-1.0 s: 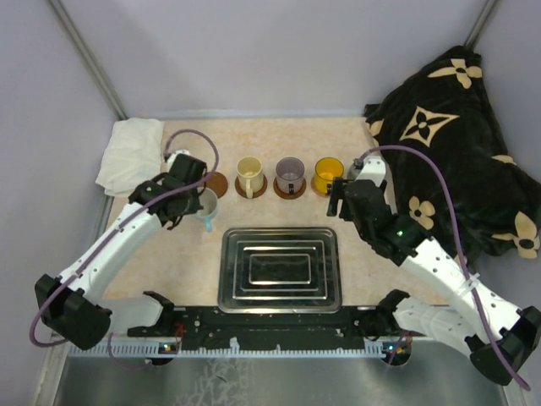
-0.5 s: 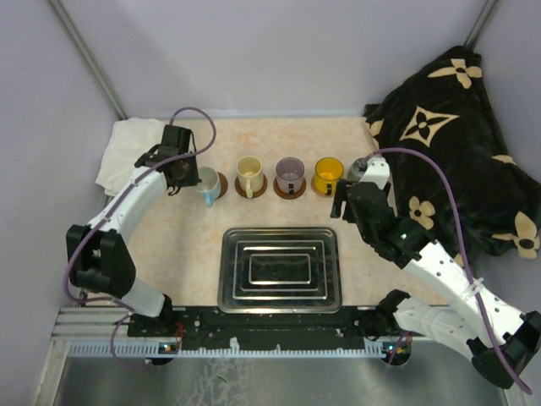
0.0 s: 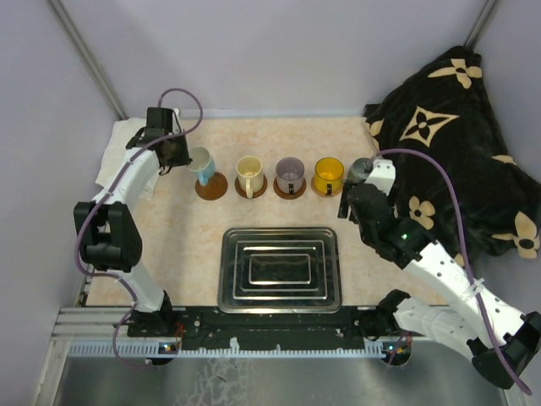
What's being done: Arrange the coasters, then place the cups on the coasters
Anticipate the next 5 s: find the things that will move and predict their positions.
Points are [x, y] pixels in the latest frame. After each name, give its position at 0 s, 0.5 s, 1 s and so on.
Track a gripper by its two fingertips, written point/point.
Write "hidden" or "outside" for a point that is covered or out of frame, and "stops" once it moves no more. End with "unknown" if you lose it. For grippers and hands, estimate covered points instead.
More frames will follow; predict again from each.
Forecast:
light blue mug: [202, 164] [204, 169] [205, 173] stops
robot's left gripper: [188, 162]/[188, 162] [192, 165]/[192, 165] [193, 169]/[193, 169] [194, 175]/[194, 175] [194, 173]/[197, 172] [185, 170]/[204, 168] [165, 147]/[194, 143] [142, 174]/[169, 163] [132, 184]/[159, 171] [139, 200]/[166, 188] [138, 202]/[165, 189]
robot's right gripper: [348, 199]/[376, 202] [394, 184]/[432, 198] [409, 183]/[448, 200] [406, 182]/[444, 199] [401, 182]/[439, 198] [397, 182]/[435, 197] [397, 179]/[434, 193] [412, 176]/[445, 193] stops

